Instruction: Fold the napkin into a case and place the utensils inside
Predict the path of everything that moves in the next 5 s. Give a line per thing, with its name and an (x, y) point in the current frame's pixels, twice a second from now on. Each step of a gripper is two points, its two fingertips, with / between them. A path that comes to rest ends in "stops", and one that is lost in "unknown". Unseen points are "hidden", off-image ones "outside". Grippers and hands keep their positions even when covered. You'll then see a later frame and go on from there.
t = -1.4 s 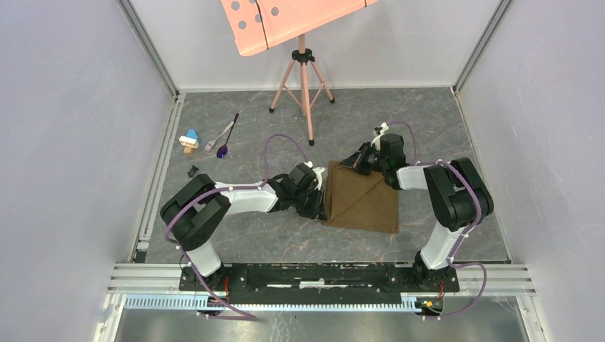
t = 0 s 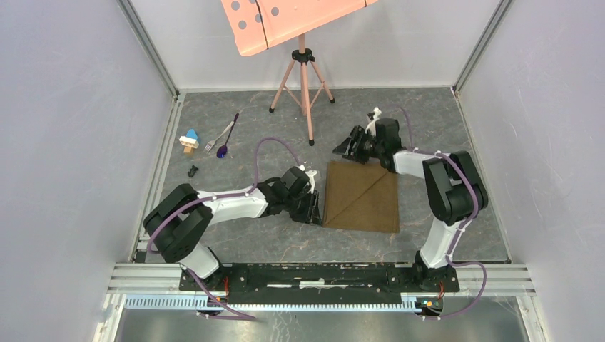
brown napkin: (362, 197) (362, 197) (363, 197) (363, 197) (362, 197) (361, 197) (359, 197) (352, 197) (345, 197) stops
robot's left gripper: (316, 223)/(322, 224) (347, 204)/(351, 205) (337, 212)/(340, 212) (339, 212)/(341, 212) (334, 212)/(343, 213) (325, 189)/(337, 189) (300, 195)/(313, 194) (305, 175)/(313, 173) (303, 171)/(308, 171) (305, 171)/(305, 171) (303, 177)/(303, 177)
robot's right gripper: (335, 150)/(344, 155) (354, 166)/(366, 168) (361, 171)/(370, 173) (375, 163)/(384, 167) (383, 145)/(399, 150) (377, 196)/(388, 195) (358, 185)/(367, 183) (348, 188)/(360, 183) (346, 196)/(356, 192) (344, 198)/(354, 193) (337, 198)/(345, 194)

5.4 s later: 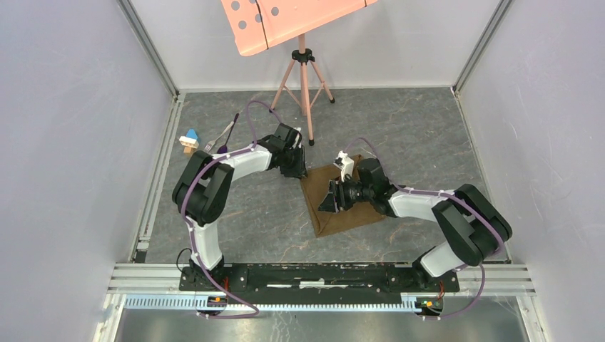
robot's left gripper: (301, 176)/(306, 175) (305, 168)/(307, 168) (306, 178)/(306, 178) (305, 178)/(305, 178) (303, 176)/(304, 176) (287, 161)/(305, 159) (262, 163)/(284, 160) (259, 184)/(279, 174) (260, 189)/(279, 177) stops
robot's right gripper: (318, 208)/(325, 204) (316, 213)/(321, 210) (312, 217)/(316, 215) (310, 231)/(314, 228) (311, 225)/(317, 220) (342, 209)/(352, 204) (357, 203)/(367, 200) (323, 216)/(334, 203) (327, 227)/(334, 219) stops

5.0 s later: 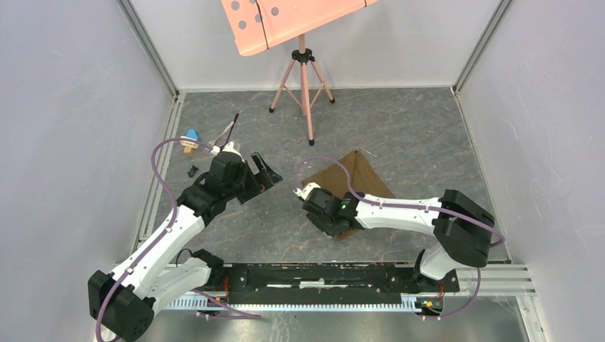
robot's left gripper: (260, 190)/(280, 178) (260, 190)/(279, 178) (267, 201)/(287, 189) (286, 211)/(300, 196) (311, 205)/(317, 194) (315, 196)/(316, 193) (315, 195)/(315, 195) (315, 195)/(315, 195) (315, 195)/(315, 195) (313, 196)/(318, 186) (315, 194)/(317, 189)

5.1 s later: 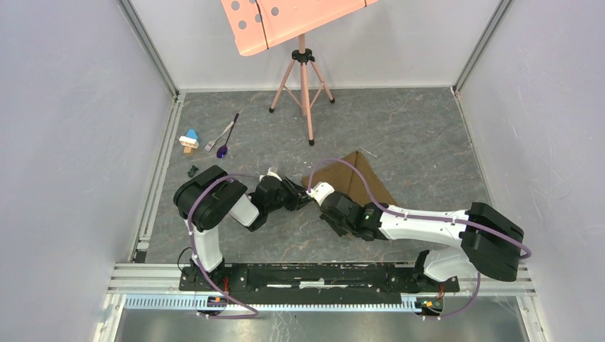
brown napkin: (350, 194) (344, 195) (275, 205) (265, 221) (285, 215) (292, 211) (294, 210) (297, 210) (299, 211) stops
robot's left gripper: (314, 194)/(315, 192) (309, 196)/(309, 196) (262, 191)/(262, 191) (262, 183)/(262, 183) (311, 183)/(311, 183) (306, 170)/(321, 171) (278, 196)/(294, 197) (271, 192)/(285, 191) (270, 192)/(281, 190) (271, 191)/(276, 190) (264, 192)/(267, 192)
robot's right gripper: (335, 221)/(335, 221) (331, 226)/(331, 226) (281, 234)/(281, 234) (284, 224)/(284, 224) (325, 219)/(325, 219) (334, 223)/(340, 218) (326, 219)/(332, 214) (335, 214)/(335, 214) (337, 222)/(344, 217) (338, 219)/(345, 214) (317, 187)/(327, 183)

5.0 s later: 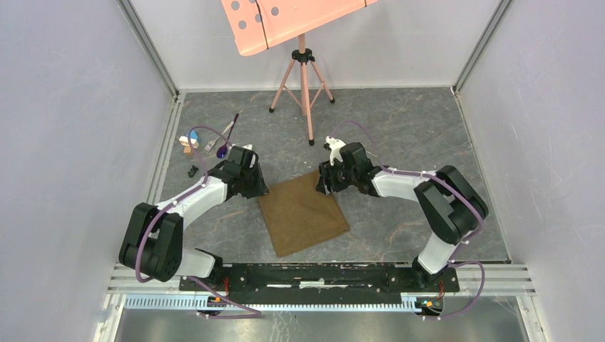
brown napkin: (302, 214) (303, 212) (303, 210) (302, 209) (302, 209) (302, 209) (302, 209) (311, 209) stops
robot's left gripper: (264, 192)/(268, 191) (262, 195)/(264, 194) (261, 195)/(263, 194) (263, 191)/(265, 191) (264, 188)/(268, 186) (266, 187)/(272, 185) (263, 189)/(269, 186) (263, 188)/(269, 186) (258, 185)/(266, 182) (240, 184)/(249, 180) (239, 187)/(247, 183)
robot's right gripper: (317, 188)/(328, 183) (315, 177)/(324, 174) (315, 172)/(322, 169) (321, 168)/(331, 164) (325, 183)/(341, 173) (334, 206)/(349, 195) (337, 216)/(349, 206) (353, 211)/(363, 205) (317, 223)/(332, 206) (300, 254)/(309, 242) (305, 256)/(313, 245)

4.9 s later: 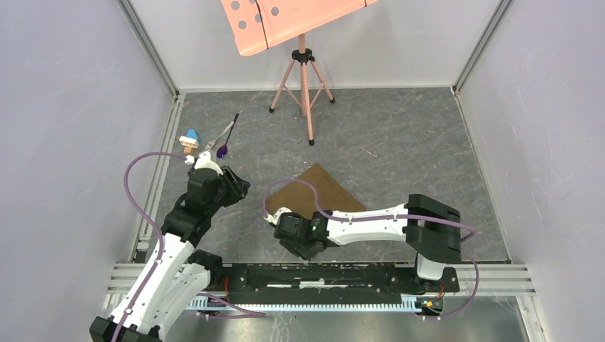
brown napkin: (314, 210) (315, 208) (316, 205) (317, 203) (315, 202) (314, 200) (316, 198) (320, 197) stops
robot's left gripper: (239, 187)/(247, 183) (239, 187)/(247, 183) (247, 199)/(262, 192) (267, 219)/(276, 205) (276, 208)/(278, 204) (276, 195)/(276, 195) (283, 192)/(283, 192) stops
robot's right gripper: (304, 256)/(312, 245) (308, 250)/(309, 249) (311, 242)/(311, 242) (317, 239)/(317, 239) (317, 236)/(317, 236) (316, 235)/(316, 235) (322, 233)/(322, 233) (319, 234)/(327, 224) (308, 235)/(323, 216) (308, 227)/(314, 217) (312, 221)/(315, 217)

